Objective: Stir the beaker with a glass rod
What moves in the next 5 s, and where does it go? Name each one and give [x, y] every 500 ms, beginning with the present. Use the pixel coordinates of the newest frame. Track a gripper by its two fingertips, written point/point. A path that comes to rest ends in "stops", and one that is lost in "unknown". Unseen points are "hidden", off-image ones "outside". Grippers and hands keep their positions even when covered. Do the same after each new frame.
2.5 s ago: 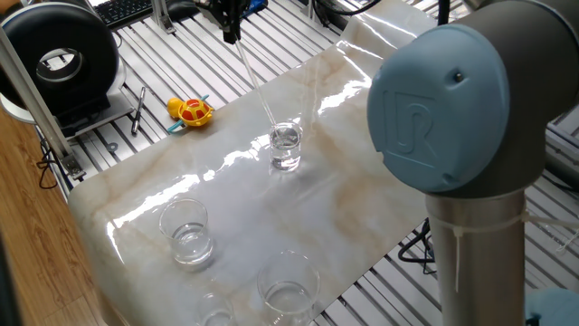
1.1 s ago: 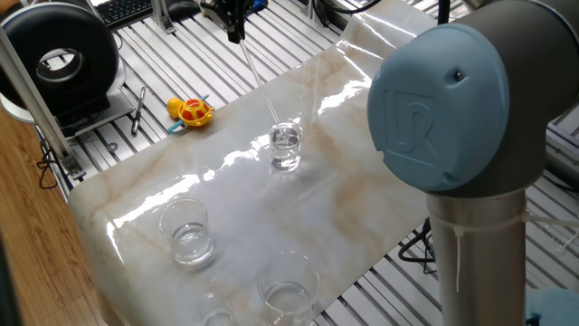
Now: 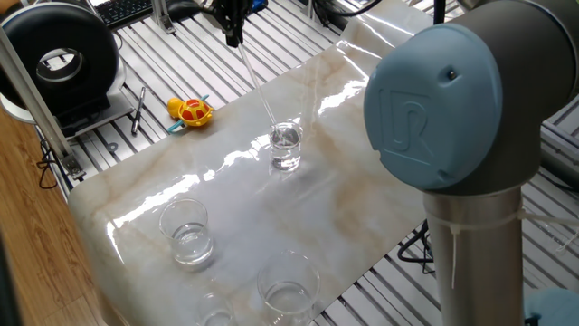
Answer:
gripper: [232, 45]/[233, 45] [233, 46]/[233, 46] [234, 47]/[234, 47] [232, 49]/[237, 46] [232, 51]/[238, 46] [232, 51]/[238, 46] [233, 46]/[234, 45] [228, 43]/[228, 42] [222, 43]/[223, 43] [236, 41]/[237, 41] [259, 38]/[259, 38]

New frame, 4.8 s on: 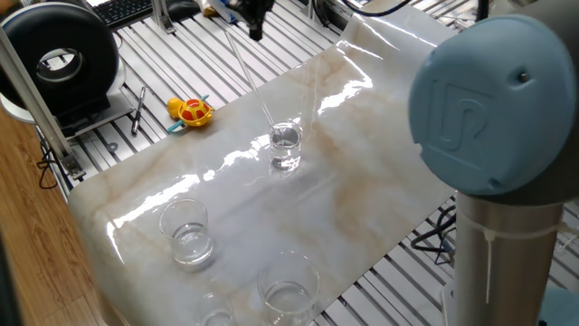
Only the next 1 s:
gripper: [253, 39]/[253, 39] [266, 38]/[267, 37] [279, 45]/[279, 44]

